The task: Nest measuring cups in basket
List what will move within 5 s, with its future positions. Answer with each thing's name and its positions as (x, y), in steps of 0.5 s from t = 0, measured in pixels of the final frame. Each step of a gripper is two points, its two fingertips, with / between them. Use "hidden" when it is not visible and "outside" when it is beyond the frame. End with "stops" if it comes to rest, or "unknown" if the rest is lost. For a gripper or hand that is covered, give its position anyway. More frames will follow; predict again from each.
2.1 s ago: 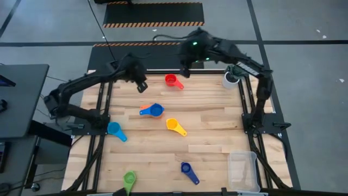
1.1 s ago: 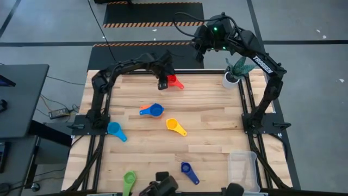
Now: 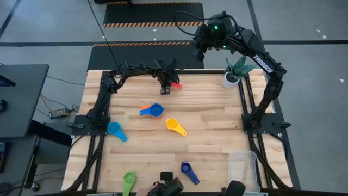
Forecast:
red measuring cup: (172, 82) (163, 79) (151, 85) (158, 101) (158, 111) stops
robot's left gripper: (169, 86)/(169, 87) (162, 85)/(162, 85) (151, 91)/(151, 91) (153, 104)/(153, 104) (155, 114)/(155, 114) (157, 113)/(157, 113) (158, 111)/(158, 114) (148, 103)/(149, 105) (140, 90)/(140, 90) (139, 101)/(139, 101) (144, 103)/(144, 103)
robot's right gripper: (191, 43)/(193, 39) (191, 42)/(193, 39) (191, 42)/(193, 39) (189, 49)/(190, 46) (189, 49)/(190, 46) (189, 49)/(190, 46) (189, 49)/(190, 46) (190, 48)/(191, 45) (201, 55)/(201, 54) (194, 70)/(194, 70) (183, 86)/(183, 86)

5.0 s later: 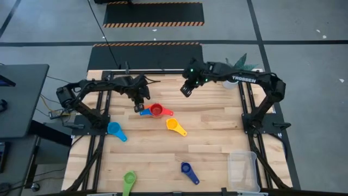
blue measuring cup: (154, 110) (154, 113) (155, 115) (156, 116) (157, 117) (158, 117) (159, 118) (160, 118) stops
orange measuring cup: (154, 111) (154, 112) (155, 113) (155, 115) (156, 116) (157, 117) (157, 117) (158, 118) (160, 119) (161, 119) hidden
robot's left gripper: (144, 103)/(144, 103) (145, 109)/(145, 109) (150, 114)/(150, 114) (152, 116)/(152, 116) (150, 120)/(150, 120) (150, 120)/(150, 120) (151, 123)/(151, 123) (153, 123)/(153, 123) (157, 121)/(157, 121) stops
robot's right gripper: (183, 86)/(183, 86) (181, 94)/(181, 94) (178, 96)/(178, 96) (167, 97)/(167, 97) (164, 99)/(164, 99) (164, 98)/(164, 98) (162, 99)/(162, 99) (162, 100)/(162, 100) (162, 100)/(162, 100) (162, 100)/(162, 100) (162, 103)/(162, 103)

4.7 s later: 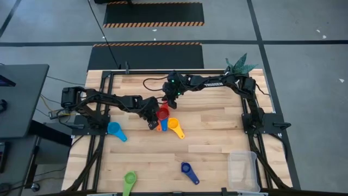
red measuring cup: (163, 112) (166, 114) (167, 115) (168, 117) (169, 119) (169, 122) (170, 125) (170, 126) (169, 123) (168, 120) (167, 119)
blue measuring cup: (163, 118) (163, 119) (163, 120) (163, 122) (163, 123) (165, 126) (166, 127) (166, 127) (165, 124) (165, 122) (165, 121)
yellow measuring cup: (176, 126) (176, 127) (177, 128) (177, 128) (178, 129) (176, 133) (175, 137) stops
robot's left gripper: (157, 120)/(157, 120) (157, 120)/(157, 120) (156, 121)/(156, 121) (156, 125)/(156, 125) (157, 129)/(157, 129) (162, 134)/(162, 134) (163, 137)/(163, 137) (165, 135)/(165, 135) (165, 131)/(165, 131) (165, 128)/(165, 128) (164, 129)/(164, 129)
robot's right gripper: (162, 100)/(162, 100) (162, 103)/(162, 103) (171, 106)/(171, 106) (175, 111)/(175, 111) (179, 116)/(179, 116) (178, 123)/(178, 123) (175, 129)/(175, 129) (174, 131)/(174, 131) (173, 128)/(173, 128) (172, 123)/(172, 123) (172, 122)/(172, 122)

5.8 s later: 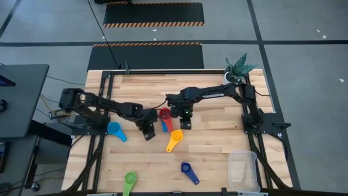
light blue measuring cup: (116, 131) (116, 131) (116, 131) (116, 131) (116, 131) (116, 131) (117, 131) (126, 129) (142, 120) (159, 117) (163, 118)
robot's left gripper: (151, 134)/(152, 134) (142, 132)/(142, 132) (123, 132)/(123, 132) (117, 130)/(120, 131) (116, 128)/(120, 128) (118, 127)/(122, 127) (121, 128)/(122, 128) (133, 128)/(134, 128) (150, 117)/(151, 117) (169, 115)/(169, 115) (170, 115)/(170, 115)
robot's right gripper: (184, 127)/(184, 125) (186, 127)/(186, 126) (184, 123)/(184, 122) (181, 122)/(181, 121) (179, 122)/(179, 120) (179, 121)/(179, 120) (177, 121)/(177, 120) (179, 119)/(179, 118) (186, 105)/(186, 104) (190, 99)/(190, 98) (192, 100)/(192, 99)

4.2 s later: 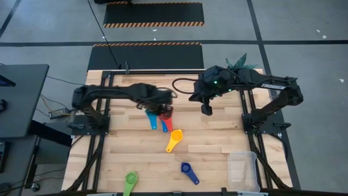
light blue measuring cup: (152, 115) (163, 118) (163, 118) (163, 118) (163, 118) (164, 118) stops
robot's left gripper: (159, 113)/(159, 113) (170, 116)/(170, 116) (169, 116)/(170, 116) (169, 117)/(170, 118) (168, 117)/(170, 118) (169, 116)/(173, 118) (151, 116)/(155, 120) (150, 120)/(153, 124) (157, 125)/(160, 128) (160, 127)/(163, 130) (160, 127)/(163, 130)
robot's right gripper: (189, 101)/(189, 100) (191, 99)/(191, 98) (192, 100)/(192, 99) (191, 100)/(191, 99) (191, 100)/(191, 99) (191, 100)/(191, 99) (192, 98)/(192, 98) (189, 100)/(189, 100) (189, 106)/(189, 106) (179, 115)/(179, 115) (170, 121)/(170, 121)

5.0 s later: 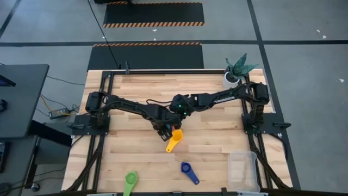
robot's left gripper: (160, 127)/(163, 130) (161, 125)/(163, 129) (161, 125)/(163, 129) (162, 124)/(163, 129) (157, 123)/(158, 127) (153, 124)/(154, 129) (149, 122)/(151, 126) (160, 111)/(162, 115) (161, 111)/(163, 115) (153, 117)/(155, 121) (154, 127)/(156, 130)
robot's right gripper: (170, 121)/(170, 121) (175, 121)/(175, 121) (171, 125)/(171, 125) (172, 125)/(172, 125) (179, 119)/(179, 119) (177, 123)/(177, 123) (177, 122)/(177, 122) (178, 123)/(178, 123) (178, 122)/(178, 122) (177, 122)/(177, 122) (176, 125)/(176, 125)

